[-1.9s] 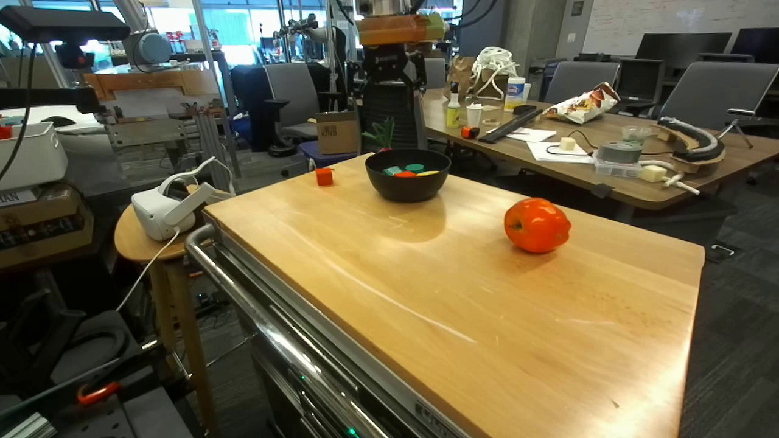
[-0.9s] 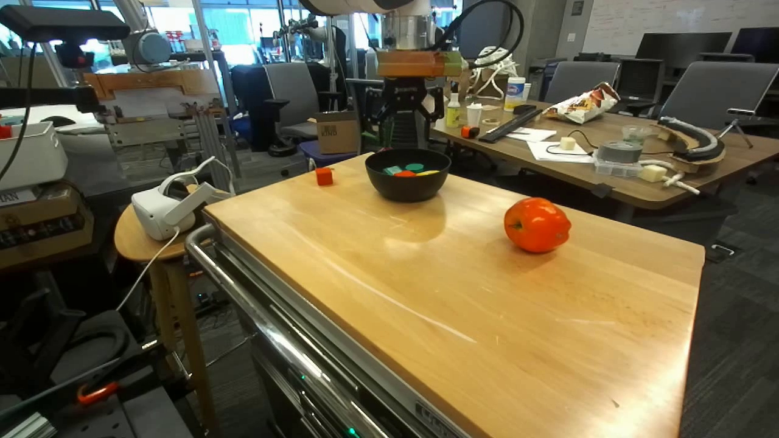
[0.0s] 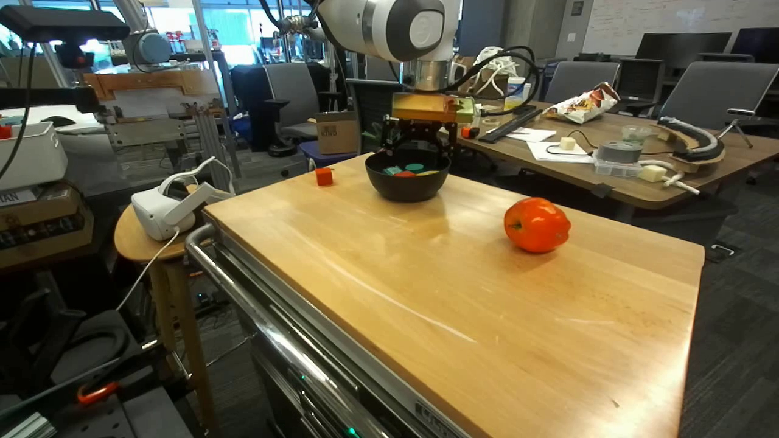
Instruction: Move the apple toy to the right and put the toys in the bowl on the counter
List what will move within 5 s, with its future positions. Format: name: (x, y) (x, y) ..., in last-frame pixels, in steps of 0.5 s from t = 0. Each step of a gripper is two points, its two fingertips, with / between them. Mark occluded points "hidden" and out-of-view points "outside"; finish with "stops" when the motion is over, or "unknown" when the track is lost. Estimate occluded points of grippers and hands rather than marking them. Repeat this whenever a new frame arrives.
dark green cylinder: (415, 173) (416, 172) (417, 171) (418, 170) (413, 148) (379, 111) (331, 120) (322, 150) (329, 176) (334, 187) (335, 190)
gripper: (435, 168)/(395, 167) (436, 166)/(398, 167) (434, 169)/(395, 172) (427, 175)/(404, 177) (432, 158)/(411, 161) (388, 107)/(366, 112) (336, 123)/(313, 125) (331, 154)/(309, 156) (340, 182)/(319, 185) (352, 173)/(322, 180) (391, 131)/(351, 144)

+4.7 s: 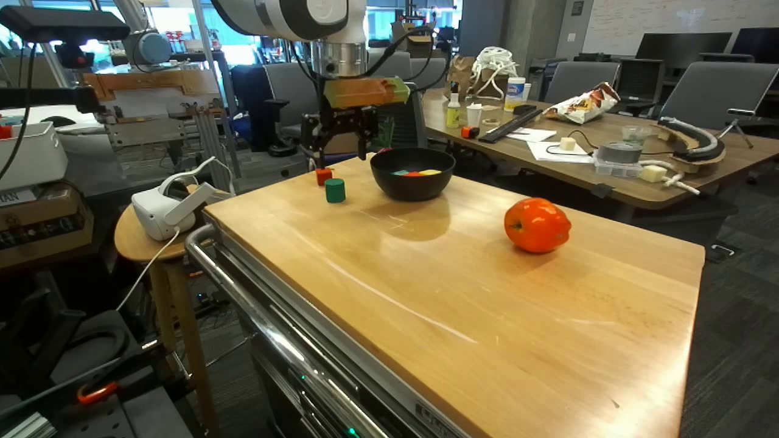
red cube: (413, 180) (413, 180) (413, 180) (413, 180) (413, 180) (416, 180) (418, 178) (399, 161) (373, 163) (351, 168) (371, 215)
yellow cube: (430, 178) (430, 178) (430, 178) (430, 178) (430, 177) (431, 175) (431, 170) (411, 154) (389, 157) (369, 163) (393, 208)
gripper: (360, 161)/(323, 170) (412, 124)/(371, 138) (436, 144)/(395, 152) (438, 155)/(396, 162) (439, 171)/(398, 177) (445, 175)/(405, 184) (445, 178)/(409, 189) (420, 154)/(390, 162) (393, 126)/(359, 129) (379, 172)/(336, 169) (407, 218)/(361, 219)

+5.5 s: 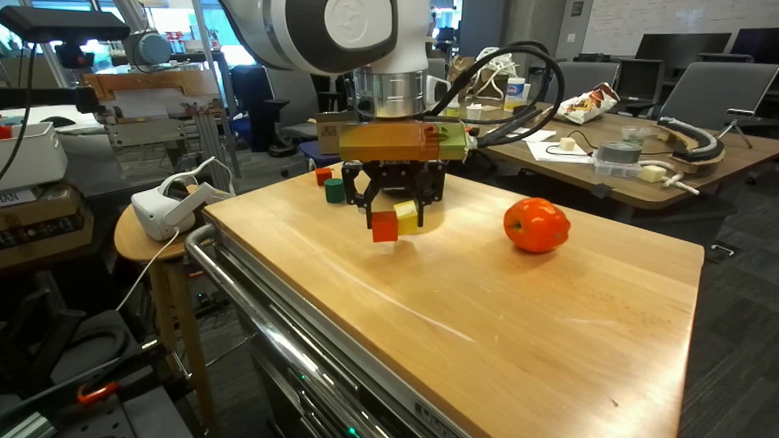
small orange block: hidden hidden hidden hidden hidden hidden hidden hidden (407, 173) (399, 147) (361, 143)
yellow prism block: hidden hidden hidden hidden hidden hidden (421, 178) (422, 177) (420, 168) (412, 137) (377, 134)
gripper: (416, 225)/(372, 228) (421, 208)/(368, 213) (419, 125)/(367, 140) (393, 91)/(351, 107) (399, 104)/(357, 120) (410, 142)/(368, 151) (427, 172)/(388, 181) (429, 185)/(392, 194) (426, 180)/(396, 188) (426, 141)/(395, 152) (378, 125)/(343, 133)

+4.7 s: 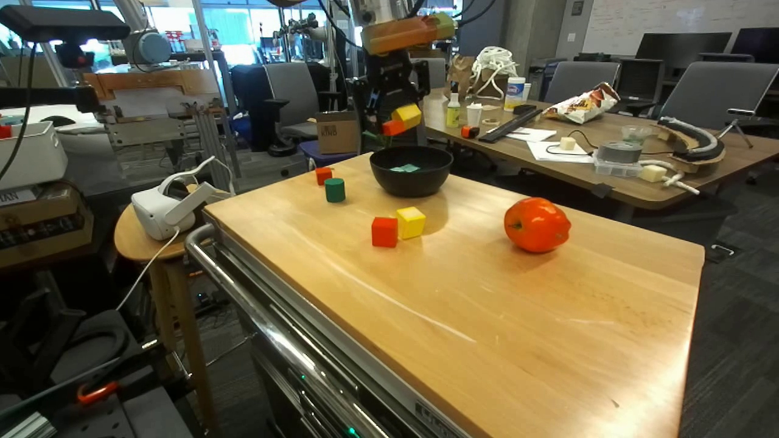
small orange block: (393, 127) (332, 158) (307, 190) (308, 209) (312, 221) stops
yellow prism block: (407, 117) (351, 150) (329, 183) (332, 204) (340, 213) stops
gripper: (415, 123)/(383, 134) (350, 148)/(311, 150) (338, 200)/(296, 196) (342, 209)/(301, 204) (358, 199)/(308, 194) (381, 158)/(330, 163) (405, 101)/(359, 113) (429, 123)/(388, 131) (436, 132)/(396, 139) (424, 166)/(386, 170) (420, 181)/(387, 183)

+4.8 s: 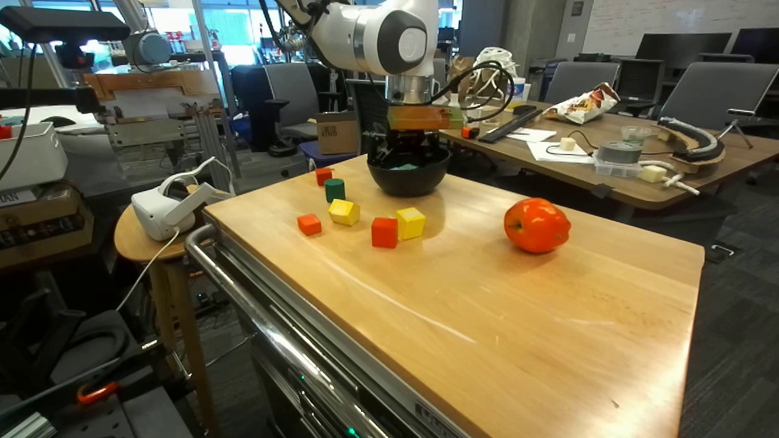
teal block: (397, 173) (391, 160) (384, 147) (374, 137) (309, 159) (258, 179) (262, 186) (266, 193) stops
teal block: (408, 170) (403, 158) (399, 145) (390, 135) (326, 158) (276, 178) (282, 184) (288, 189) stops
gripper: (420, 178)/(383, 182) (421, 181)/(394, 183) (430, 174)/(402, 177) (396, 140)/(365, 143) (309, 156)/(275, 158) (283, 189)/(250, 190) (295, 197)/(254, 200) (339, 139)/(294, 148) (386, 96)/(334, 104) (389, 92)/(337, 100) (390, 100)/(335, 103)

